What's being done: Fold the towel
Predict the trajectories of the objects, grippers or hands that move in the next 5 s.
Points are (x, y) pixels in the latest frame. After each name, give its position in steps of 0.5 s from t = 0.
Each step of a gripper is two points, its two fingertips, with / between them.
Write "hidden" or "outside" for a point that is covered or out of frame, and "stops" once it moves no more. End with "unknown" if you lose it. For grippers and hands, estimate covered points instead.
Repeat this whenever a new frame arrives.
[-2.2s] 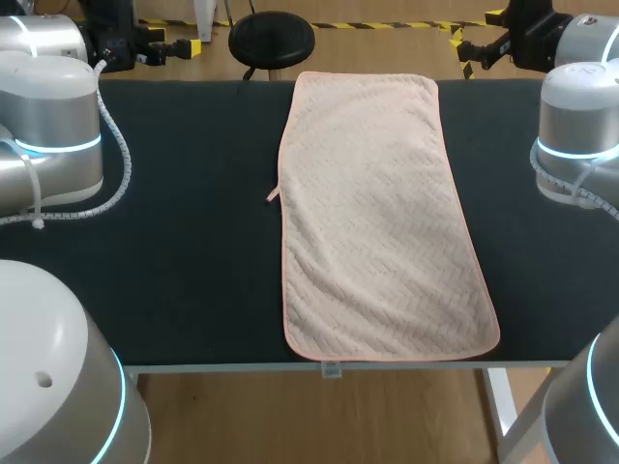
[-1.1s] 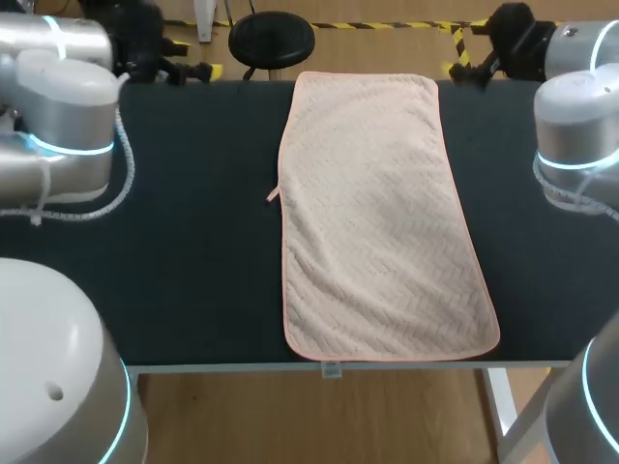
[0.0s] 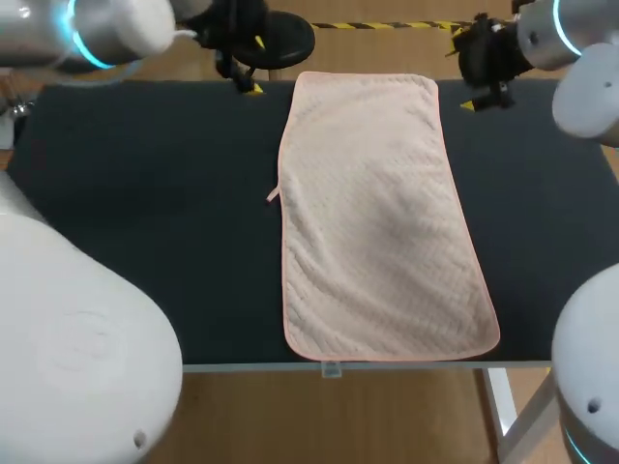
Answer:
robot's left gripper: (262, 52)/(260, 90) (278, 81)/(278, 118) (292, 113)/(291, 148) (288, 134)/(289, 167) (291, 148)/(292, 179) (296, 152)/(295, 183) (299, 154)/(297, 184) (300, 154)/(298, 183) (299, 152)/(297, 181) (300, 151)/(297, 180) (300, 156)/(298, 178)
robot's right gripper: (461, 104)/(447, 60) (462, 127)/(448, 85) (458, 143)/(449, 102) (445, 166)/(439, 125) (440, 176)/(433, 137) (443, 177)/(435, 138) (445, 193)/(437, 156) (450, 194)/(445, 158) (440, 196)/(435, 162) stops

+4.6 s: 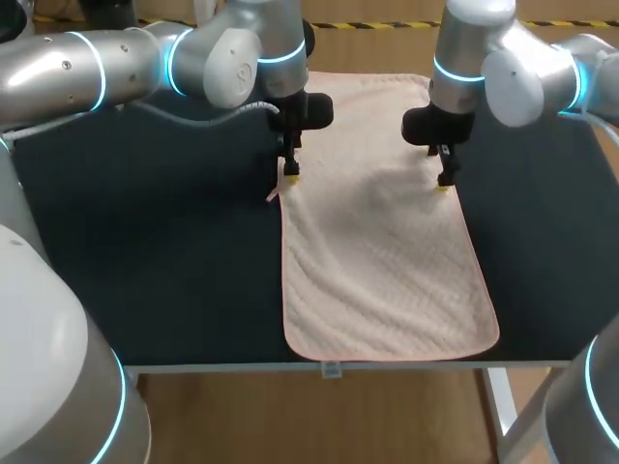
pink towel: (375, 218) (375, 218) (375, 218) (375, 218) (375, 218) (375, 218) (374, 213) (368, 195) (346, 138) (328, 79) (319, 83)
robot's left gripper: (300, 151)/(298, 180) (300, 159)/(298, 178) (298, 168)/(298, 168) (294, 164)/(293, 170) (293, 161)/(291, 188) (294, 166)/(293, 180) (294, 161)/(294, 162) (283, 122)/(282, 122) (252, 43)/(252, 43) outside outside
robot's right gripper: (440, 192)/(432, 161) (438, 192)/(431, 166) (439, 180)/(438, 175) (440, 178)/(439, 177) (439, 180)/(439, 180) (437, 179)/(437, 178) (433, 172)/(433, 171) (438, 123)/(438, 122) (417, 38)/(416, 37) outside outside

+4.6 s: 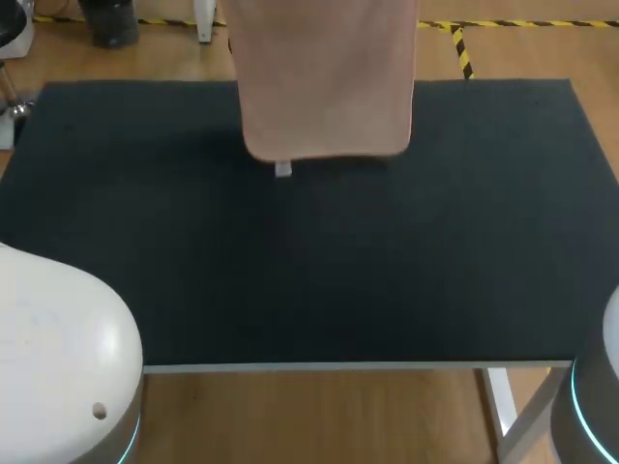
pink towel: (325, 68) (317, 87) (309, 106) (307, 138) (311, 165) (311, 172) (309, 177) stops
robot's left gripper: outside outside (221, 8)/(221, 9) (216, 85)/(216, 85) (226, 117)/(226, 118) (233, 129)/(233, 130) (233, 114)/(234, 123) (210, 91)/(209, 120) (190, 104)/(183, 131) stops
robot's right gripper: outside outside (398, 30)/(398, 29) (403, 98)/(403, 97) (402, 135)/(402, 134) (395, 140)/(394, 139) (386, 133)/(380, 120) (398, 129)/(380, 92) (395, 133)/(372, 97) (397, 129)/(376, 91) (385, 132)/(383, 93)

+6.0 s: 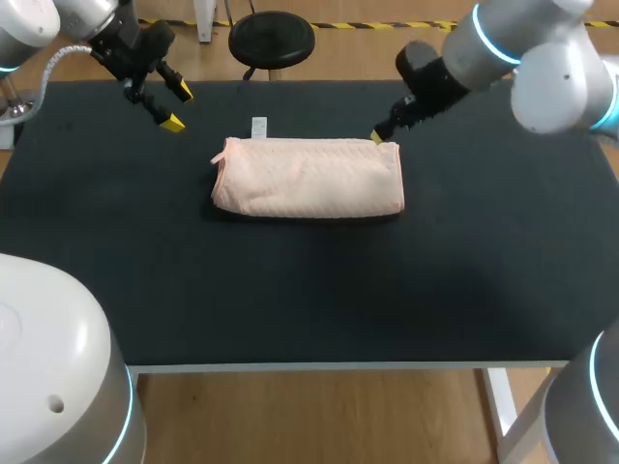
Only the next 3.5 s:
pink towel: (309, 179) (309, 179) (309, 179) (309, 179) (309, 179) (308, 179) (303, 177) (291, 173)
robot's right gripper: (373, 142)/(402, 128) (388, 159)/(422, 164) (380, 170)/(411, 184) (378, 167)/(406, 183) (366, 172)/(393, 187) (358, 170)/(382, 185) (354, 173)/(359, 176) (309, 146)/(311, 147)

